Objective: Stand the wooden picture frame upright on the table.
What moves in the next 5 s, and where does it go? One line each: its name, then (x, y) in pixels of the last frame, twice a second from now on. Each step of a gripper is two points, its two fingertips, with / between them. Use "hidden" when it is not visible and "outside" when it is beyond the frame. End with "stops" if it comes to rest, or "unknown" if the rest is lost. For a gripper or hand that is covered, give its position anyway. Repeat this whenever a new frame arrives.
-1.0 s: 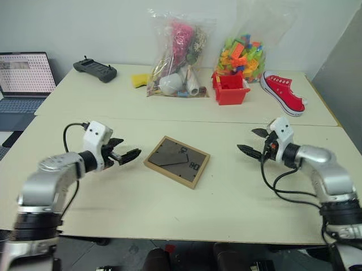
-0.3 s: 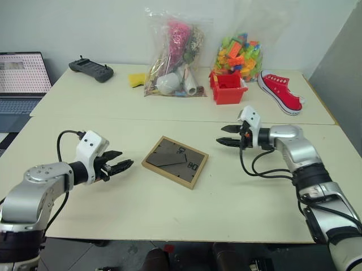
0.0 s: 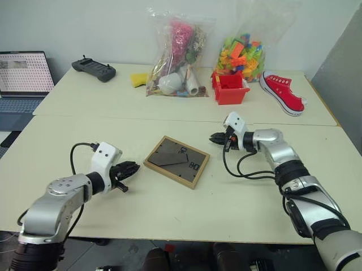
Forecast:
wooden picture frame: (176, 162) (182, 166) (186, 166) (194, 167) (197, 167) (190, 166) (184, 164) (179, 157) (182, 145) (186, 134) (185, 134)
left gripper: (136, 163)/(140, 166) (157, 161)/(158, 163) (165, 163)/(166, 165) (168, 170)/(167, 169) (170, 174)/(168, 173) (176, 175)/(174, 176) (182, 176)/(180, 180) (185, 174)/(183, 178) (187, 167)/(184, 170) (188, 160)/(186, 161) (189, 151)/(186, 156)
right gripper: (209, 139)/(211, 136) (201, 161)/(202, 160) (209, 162)/(210, 160) (215, 159)/(216, 158) (218, 157)/(220, 156) (216, 154)/(218, 151) (214, 151)/(216, 147) (208, 143)/(211, 136) (204, 147)/(207, 134) (200, 151)/(204, 132) (223, 138)/(227, 116)

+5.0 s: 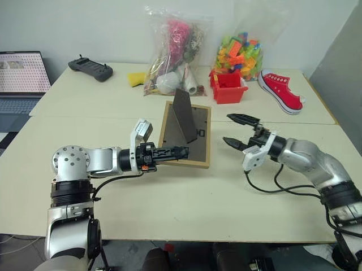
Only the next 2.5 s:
wooden picture frame: (185, 134) (198, 143) (201, 138) (198, 136) (188, 136) (184, 135)
left gripper: (189, 151)/(186, 156) (201, 161)/(197, 167) (195, 157)/(188, 166) (173, 149)/(172, 159) (154, 146)/(166, 158) (147, 145)/(163, 158)
right gripper: (223, 138)/(227, 116) (210, 134)/(207, 119) (212, 130)/(209, 119) (207, 137)/(208, 128) (193, 150)/(196, 142) (189, 157)/(193, 147)

